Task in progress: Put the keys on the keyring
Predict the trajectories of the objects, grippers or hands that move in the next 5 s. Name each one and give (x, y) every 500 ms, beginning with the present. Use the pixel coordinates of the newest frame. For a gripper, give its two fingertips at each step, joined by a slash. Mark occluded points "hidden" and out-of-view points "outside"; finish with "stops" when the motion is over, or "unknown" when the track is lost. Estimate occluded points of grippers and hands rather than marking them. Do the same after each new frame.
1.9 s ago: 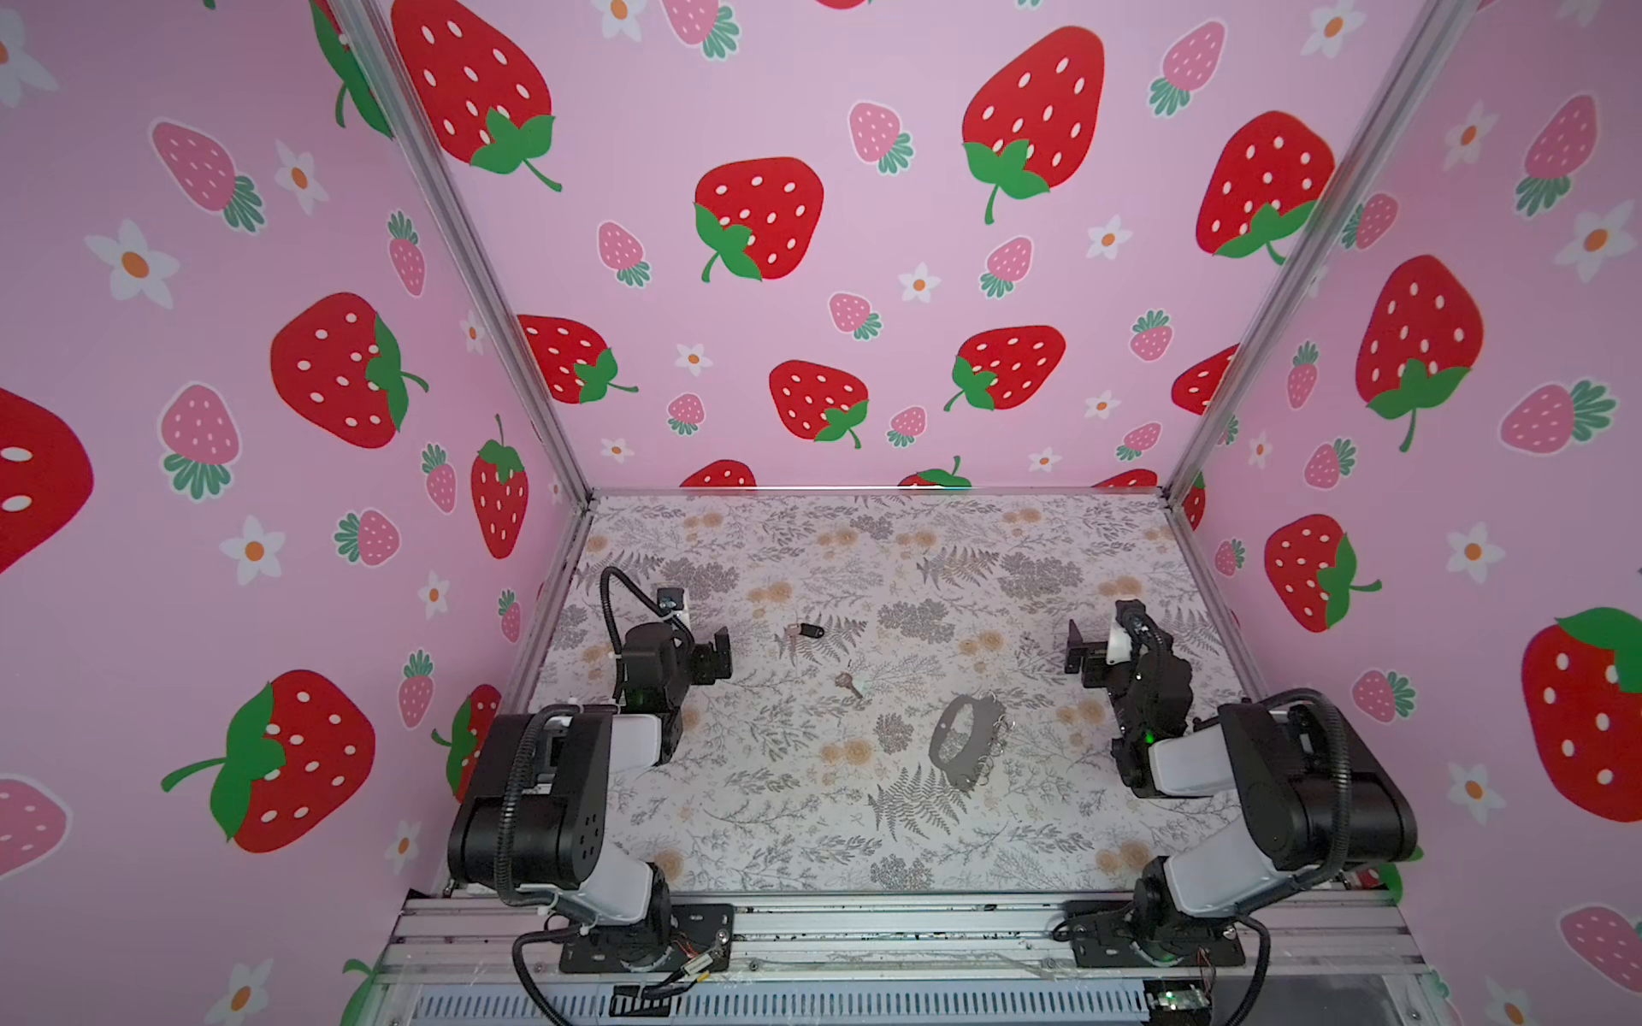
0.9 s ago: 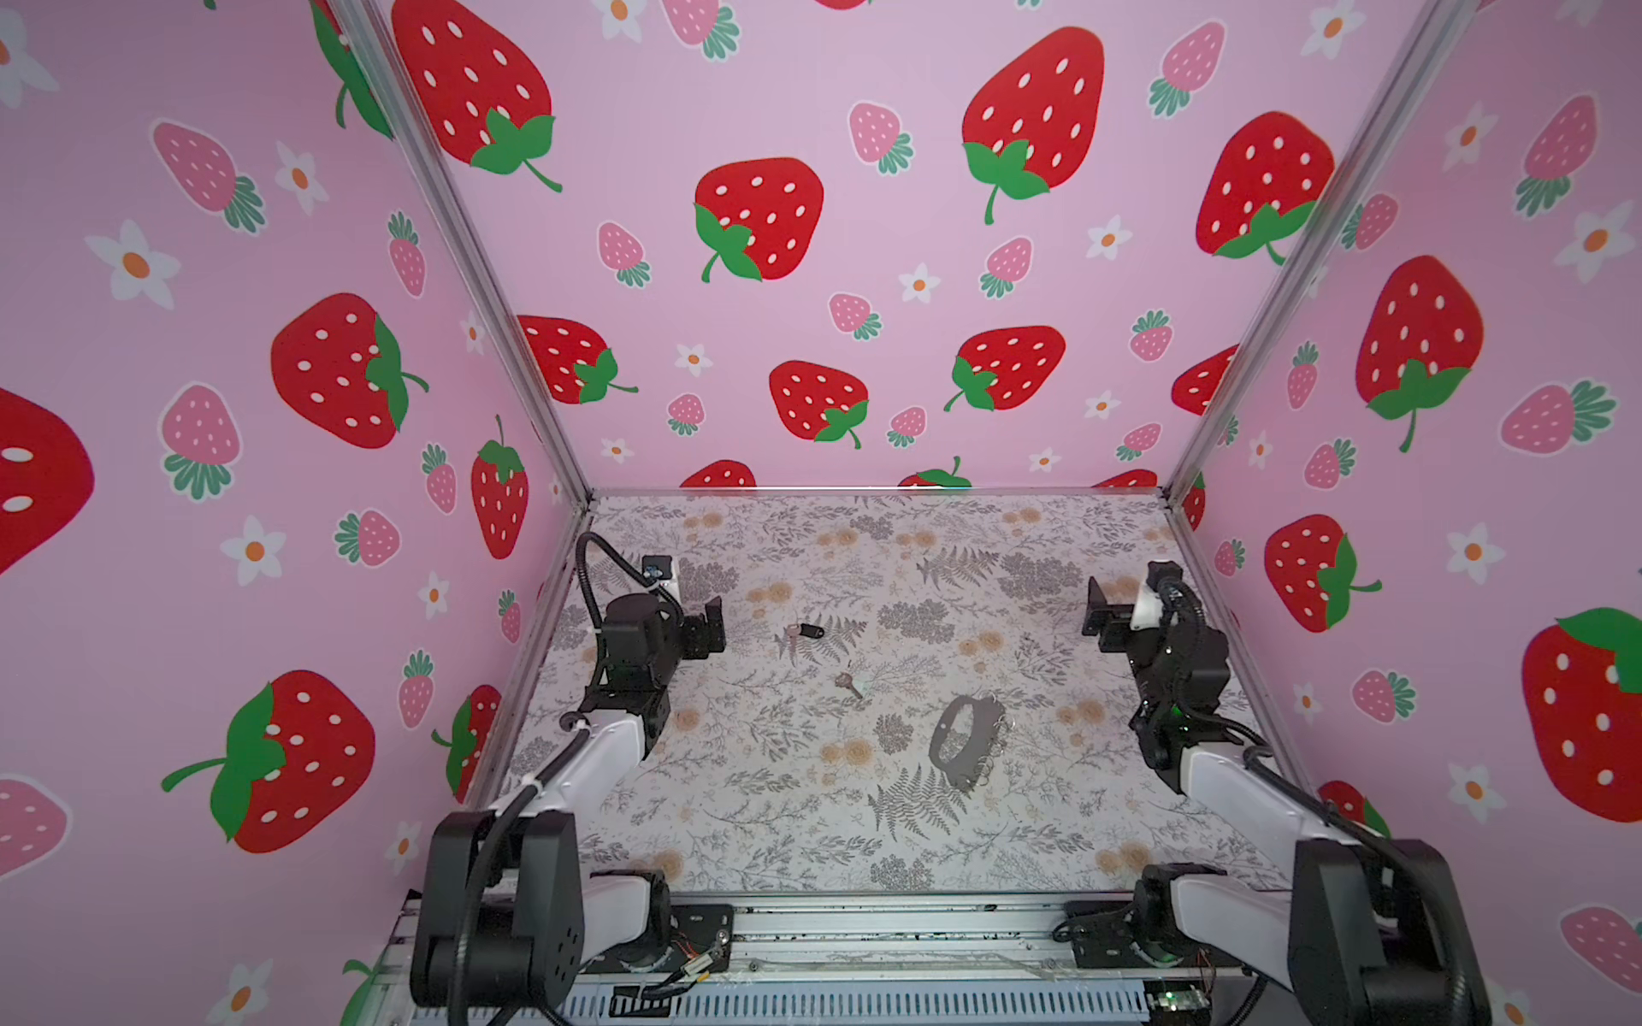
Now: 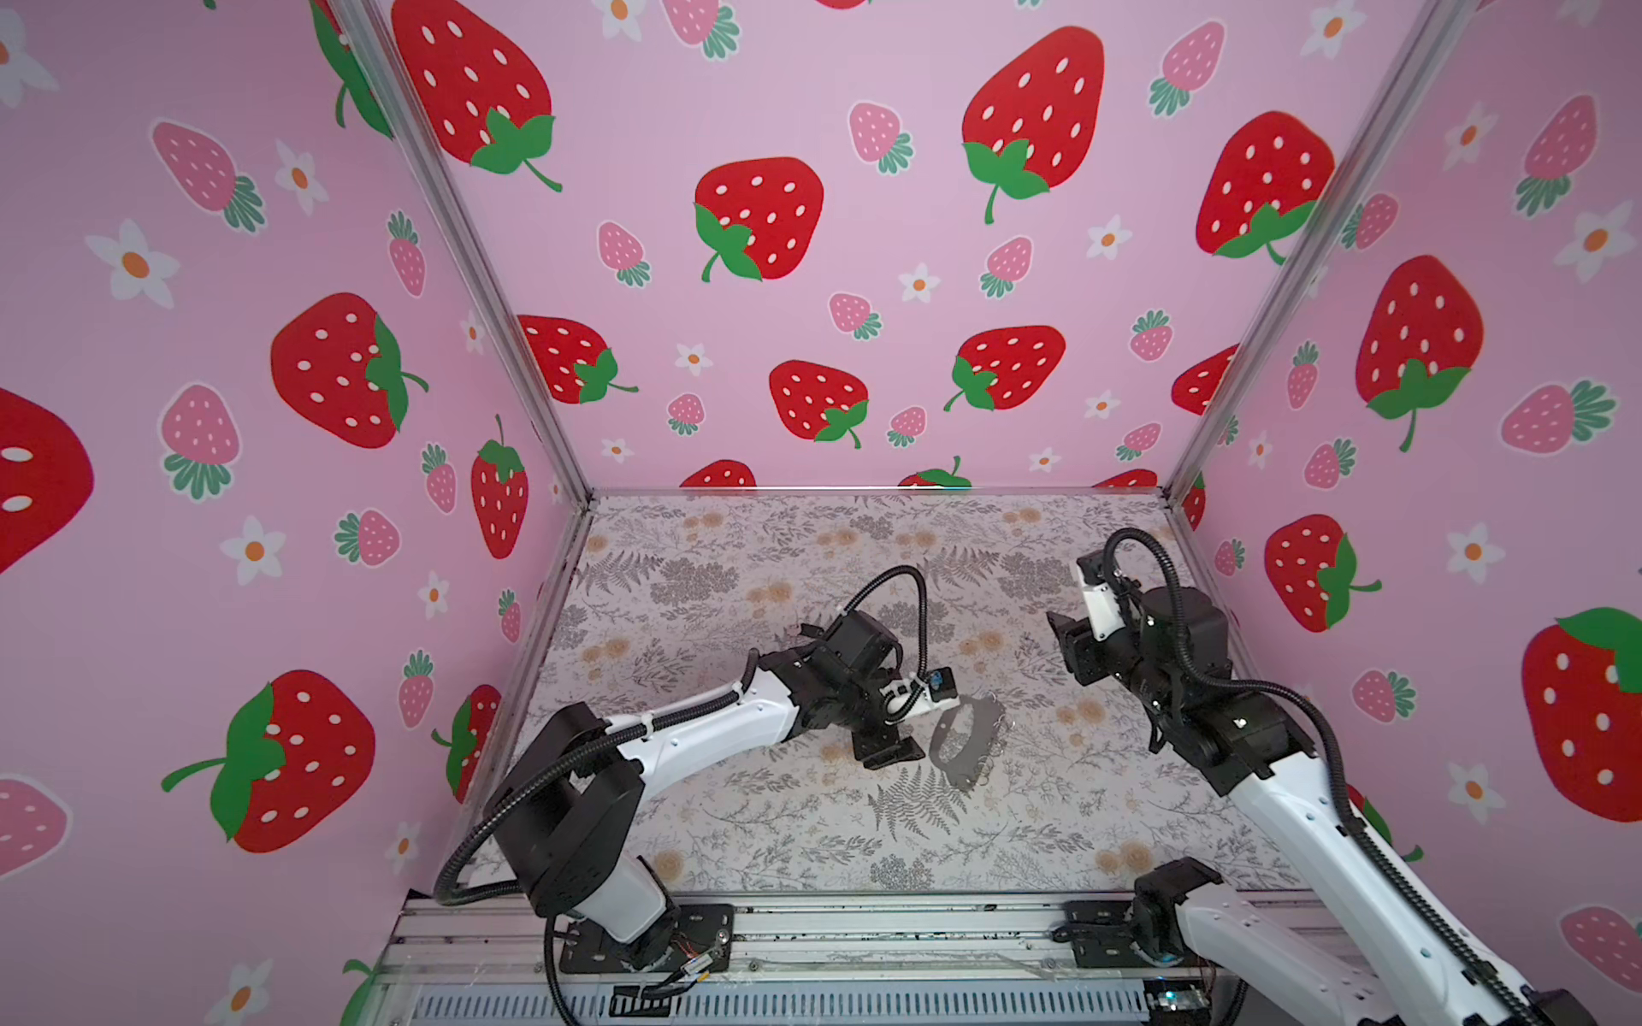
robot's left gripper: (912, 711)/(921, 756) (957, 751)/(953, 785) (968, 758)/(964, 787) (968, 769)/(965, 794) (968, 774)/(965, 794) (967, 779)/(964, 792) (968, 771)/(964, 792) (965, 775)/(961, 795) (963, 781)/(961, 792) (961, 788)/(961, 792) (975, 762)/(975, 764)

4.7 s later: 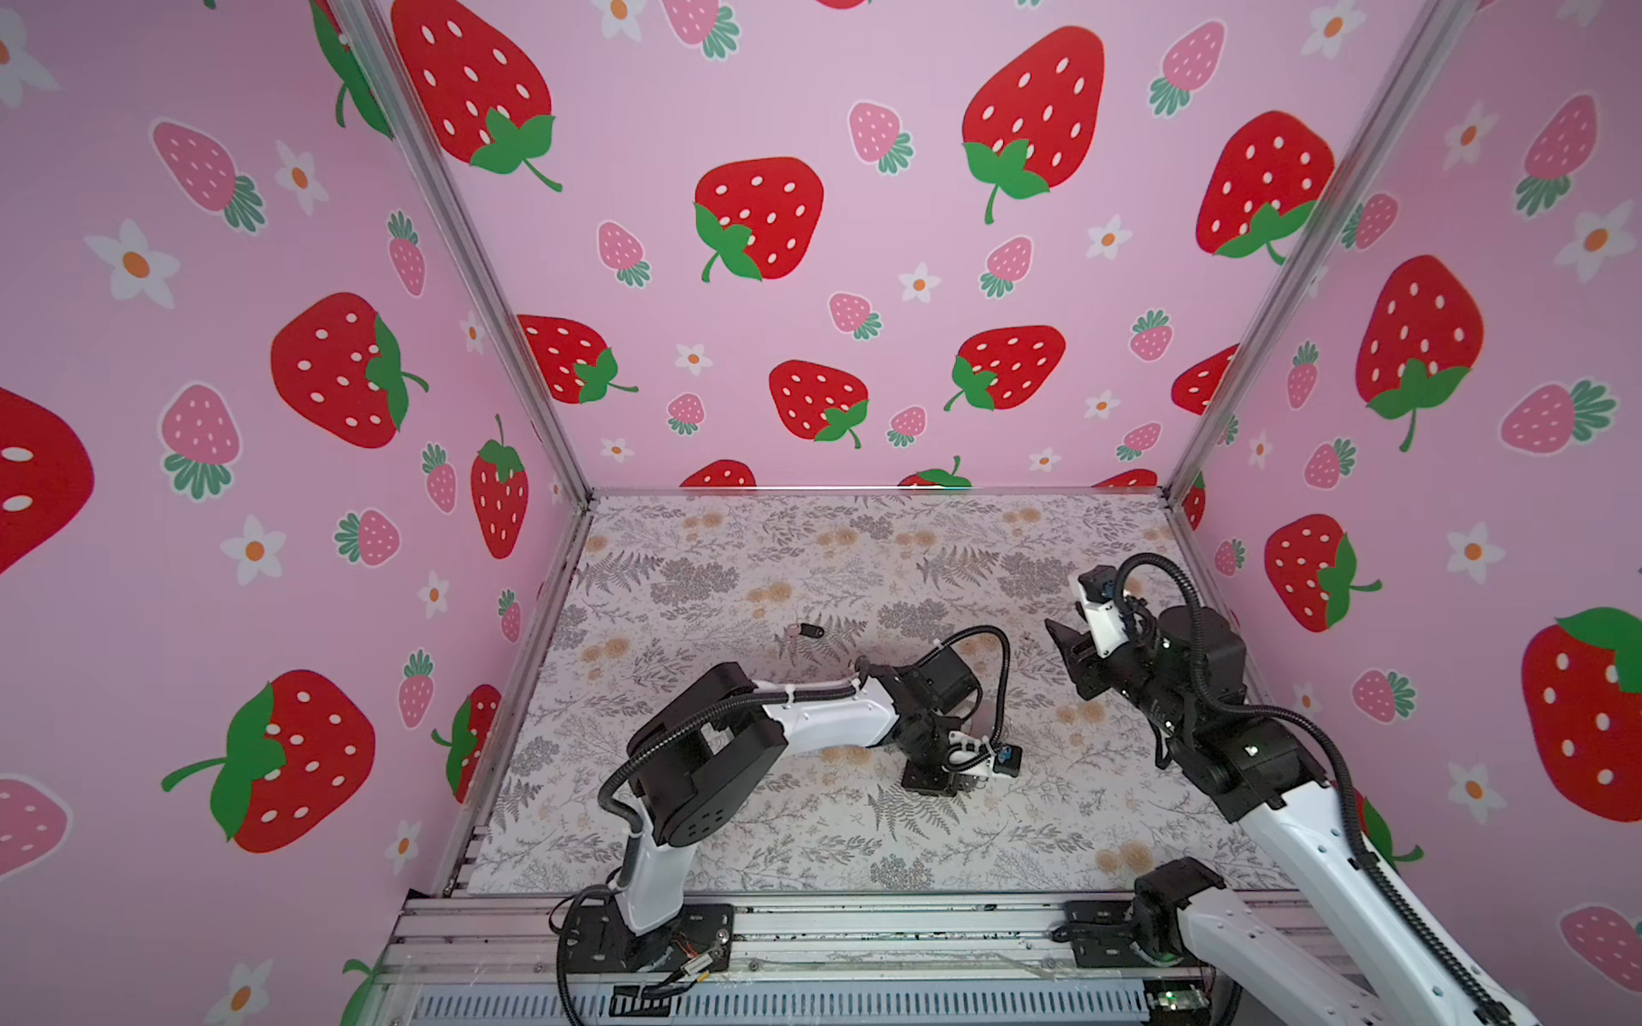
metal plate with keyrings: (967, 741) hidden (921, 690) (952, 700) (952, 693) (949, 693) (942, 680) (948, 690) (942, 670) stops
robot's left gripper: (963, 786)/(962, 788) (975, 735)/(975, 737) (942, 668)/(943, 671) (939, 650)/(939, 651) (947, 639)/(947, 640) (950, 644)/(950, 645) (944, 624)/(951, 660) (906, 617)/(917, 650) (922, 627)/(929, 650) (933, 636)/(937, 652) (941, 639)/(944, 650)
robot's right gripper: (1048, 622)/(1076, 608) (1045, 607)/(1073, 592) (995, 661)/(1008, 639) (963, 654)/(968, 637) (954, 652)/(957, 638) stops

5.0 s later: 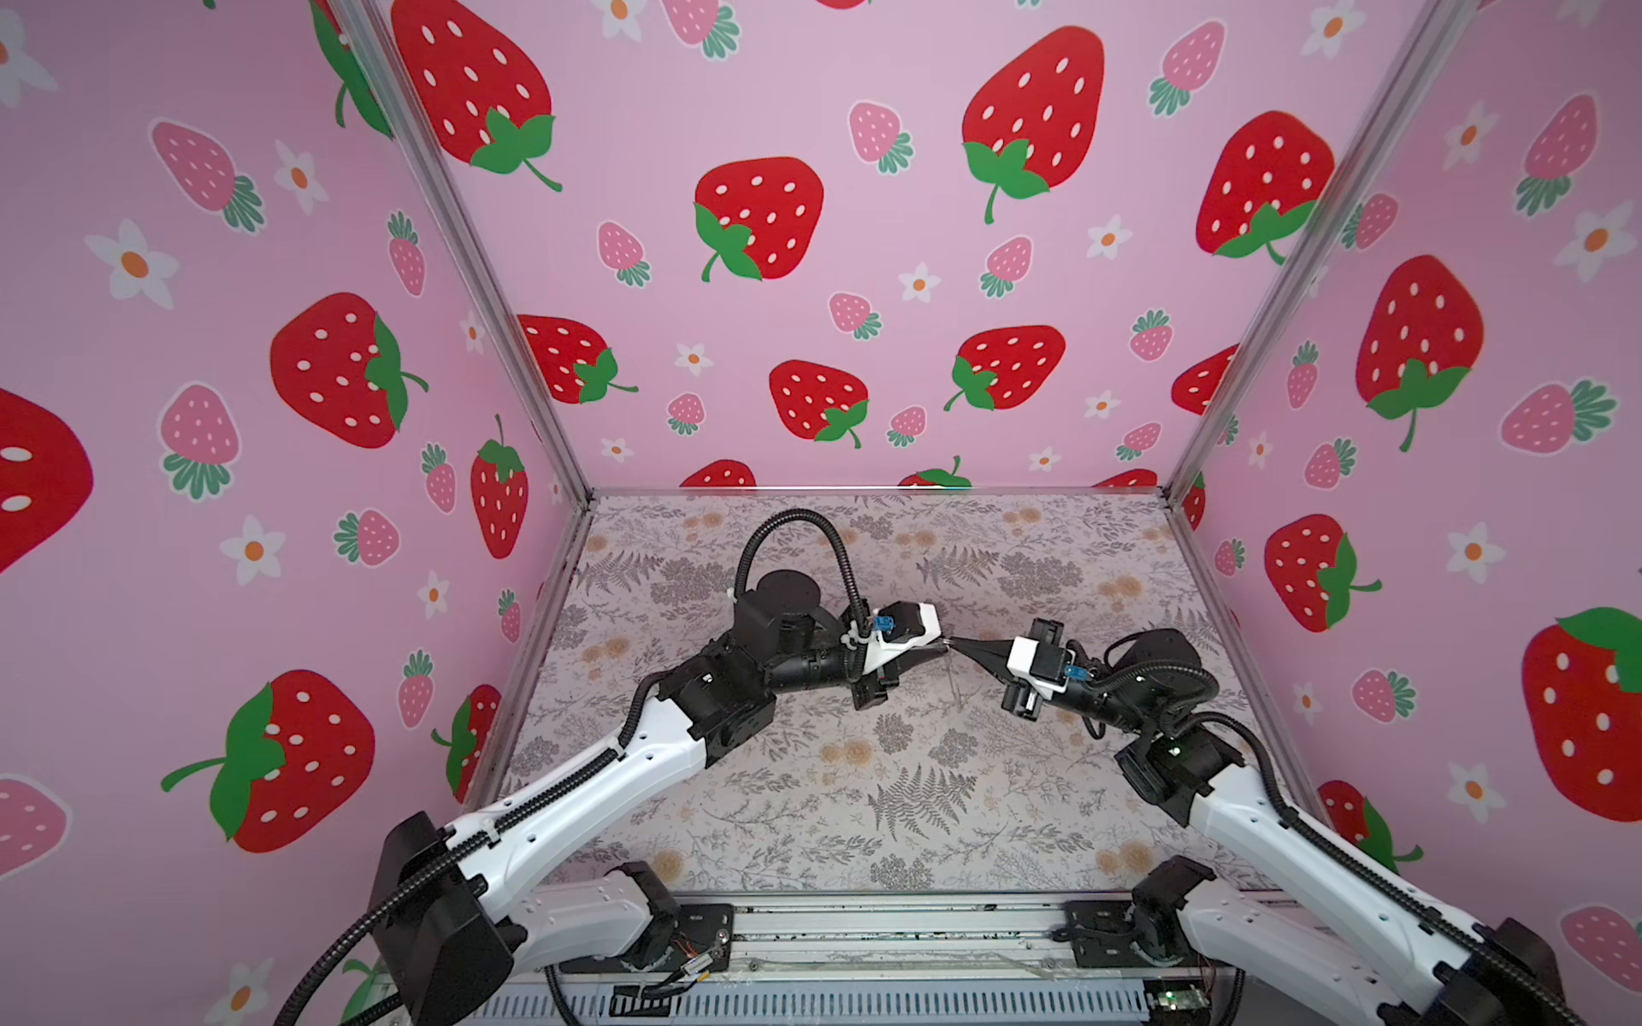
robot's left gripper: (941, 639)/(944, 650) (943, 640)/(945, 647) (944, 642)/(944, 643) (942, 653)/(942, 653) (944, 656)/(944, 657) (941, 656)/(941, 656) (940, 655)/(940, 656) (939, 655)/(939, 656) (939, 656)/(939, 657) (939, 655)/(939, 656) (890, 603)/(900, 634)

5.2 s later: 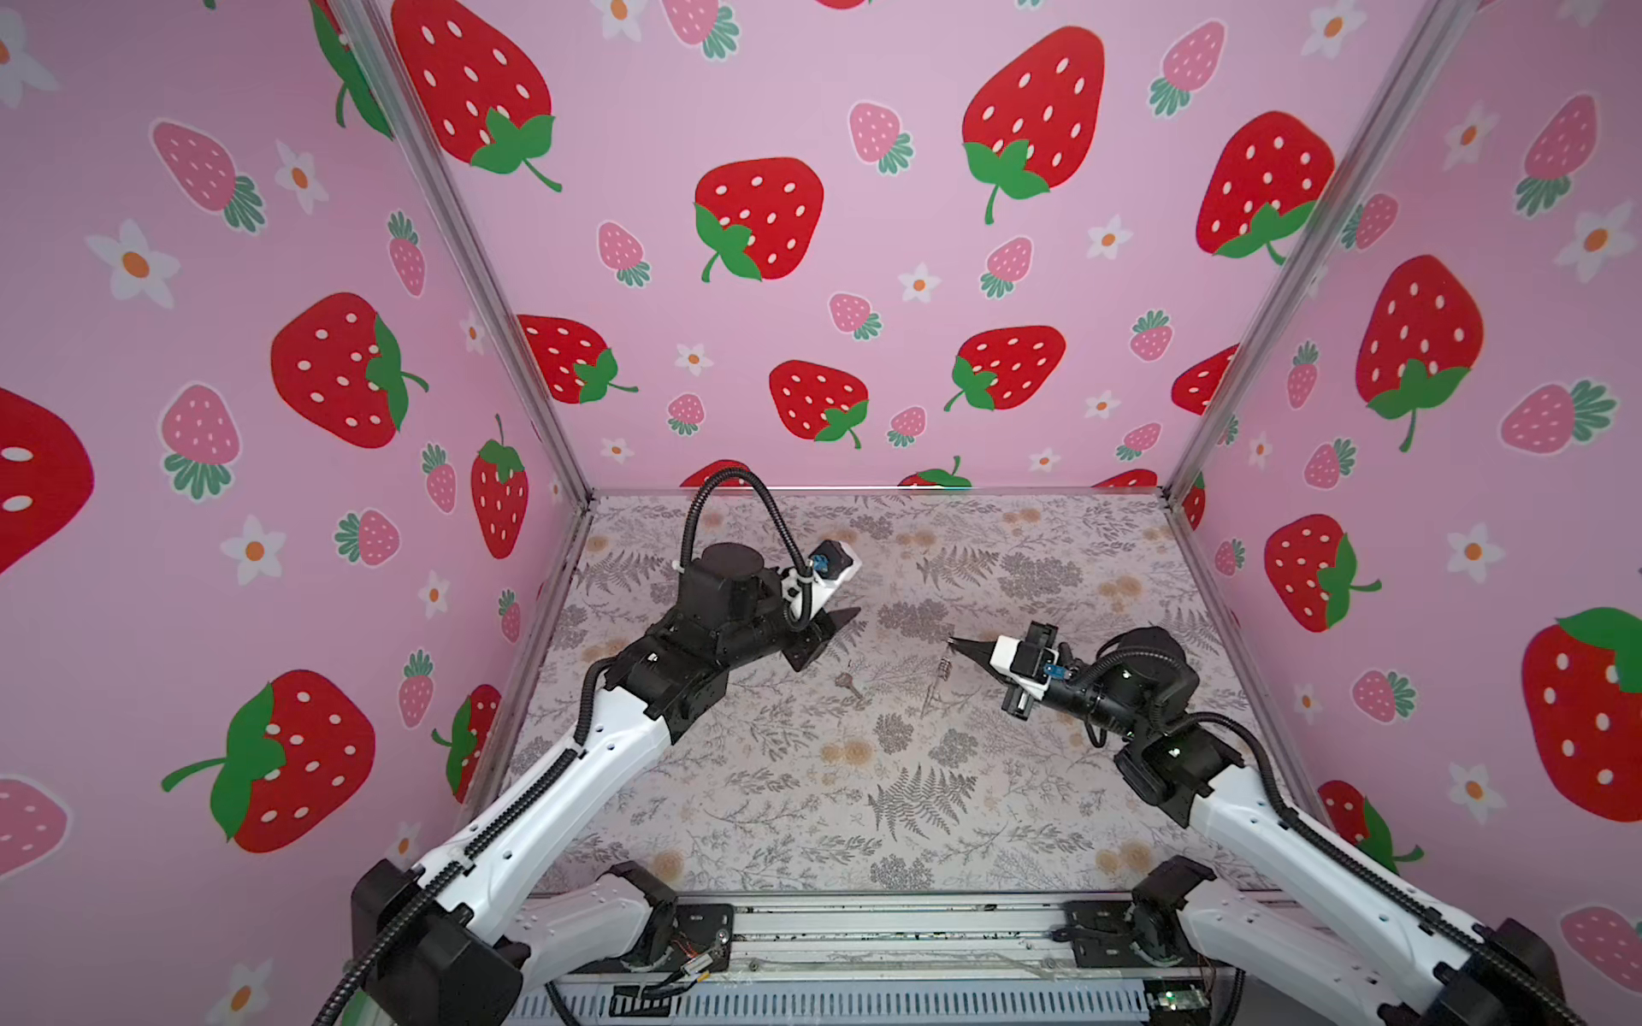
key with pale green tag: (849, 685) (849, 685) (849, 685) (849, 685) (849, 685) (849, 685) (855, 687) (876, 662) (879, 663) (868, 687) (859, 706)
robot's left gripper: (836, 584)/(856, 610) (802, 624)/(819, 631) (825, 659)/(837, 665) (832, 673)/(844, 678) (833, 679)/(842, 684) (835, 684)/(841, 688) (839, 686)/(840, 686) (860, 656)/(860, 656) (864, 662)/(865, 662) (848, 707)/(849, 707) (839, 698)/(853, 709)

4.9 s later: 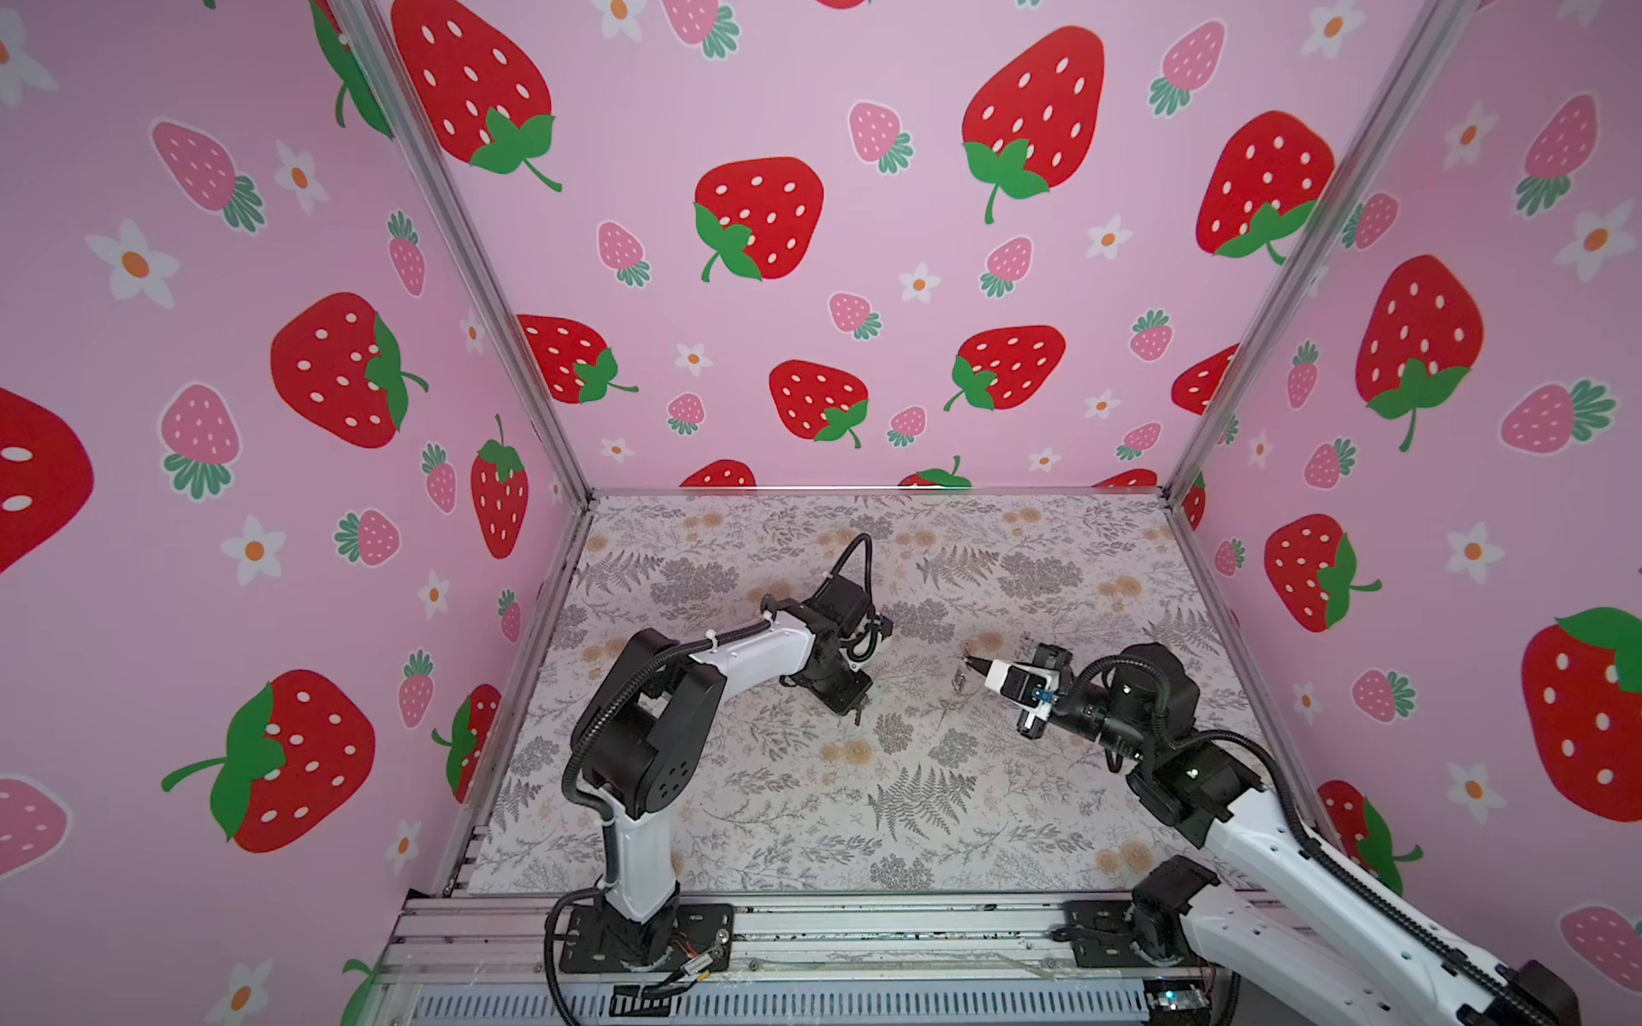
robot's left gripper: (843, 694)/(856, 705) (838, 700)/(850, 709) (844, 684)/(855, 692) (845, 691)/(855, 699) (846, 697)/(851, 702) (851, 698)/(852, 699) (853, 690)/(854, 691) (868, 649)/(869, 649) (906, 627)/(907, 628) (926, 642)/(926, 642) (927, 639)/(927, 639)

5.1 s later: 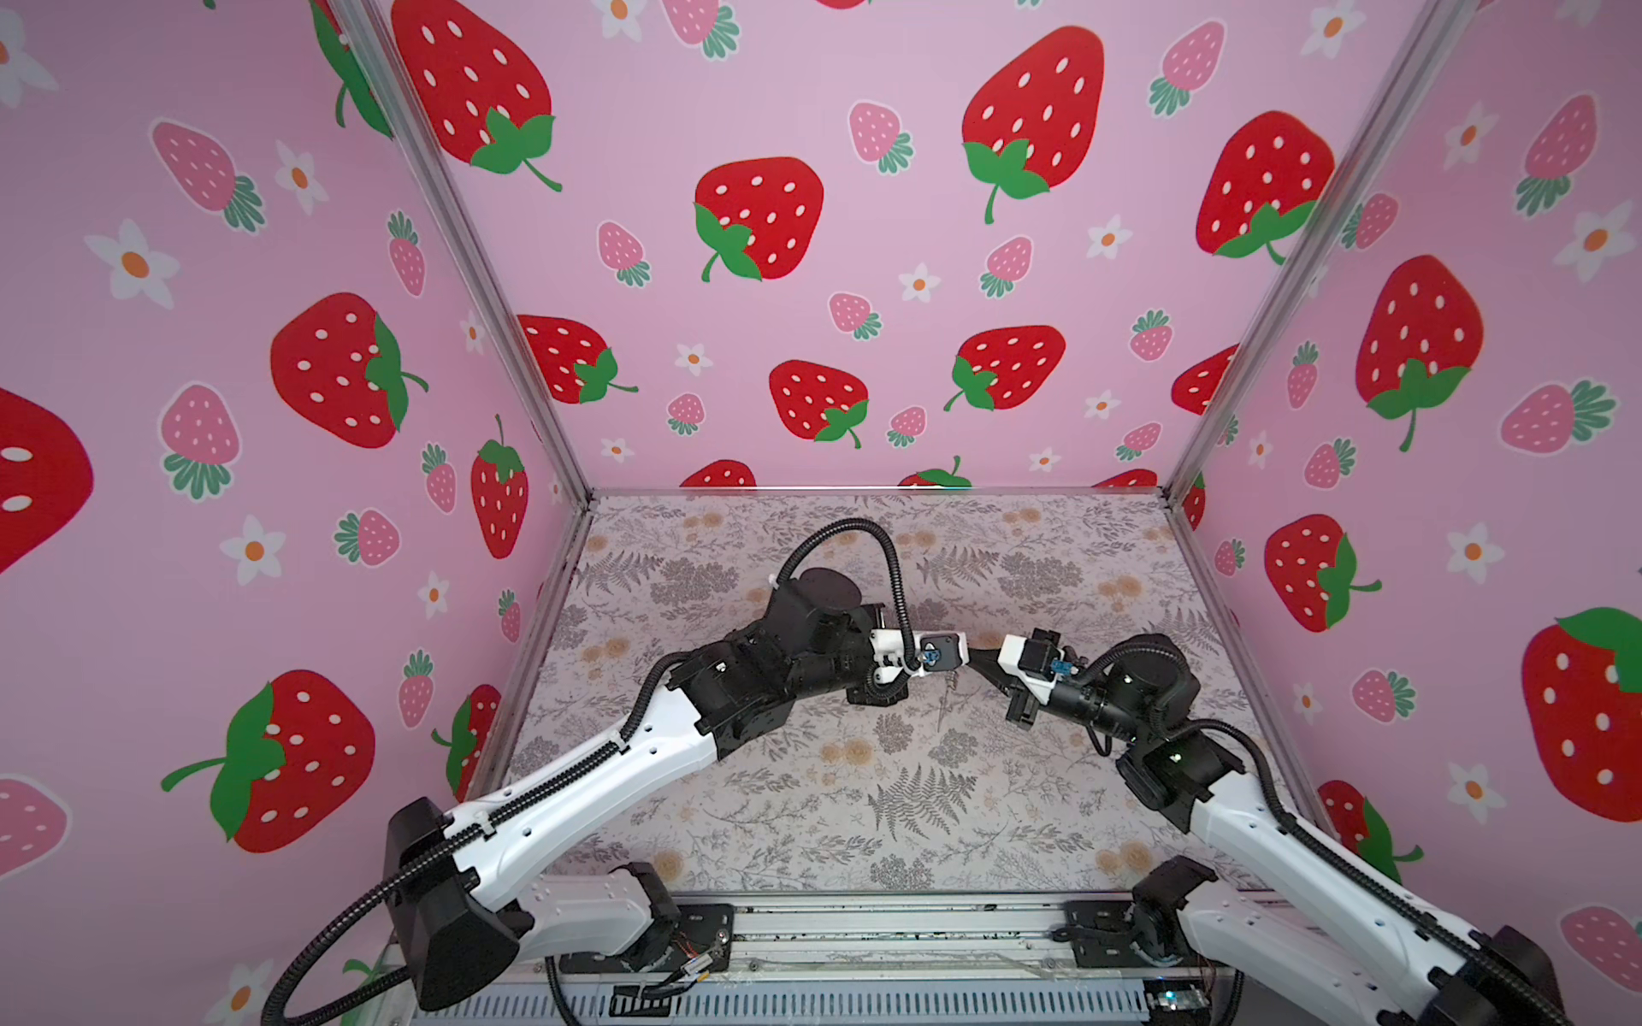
robot's right gripper: (955, 651)/(955, 651) (956, 650)/(956, 650) (956, 651)/(956, 650) (961, 649)/(961, 649) (956, 658)/(956, 658) (957, 655)/(957, 655) (956, 656)/(956, 656) (953, 666)/(953, 665) (952, 675)/(952, 675) stops

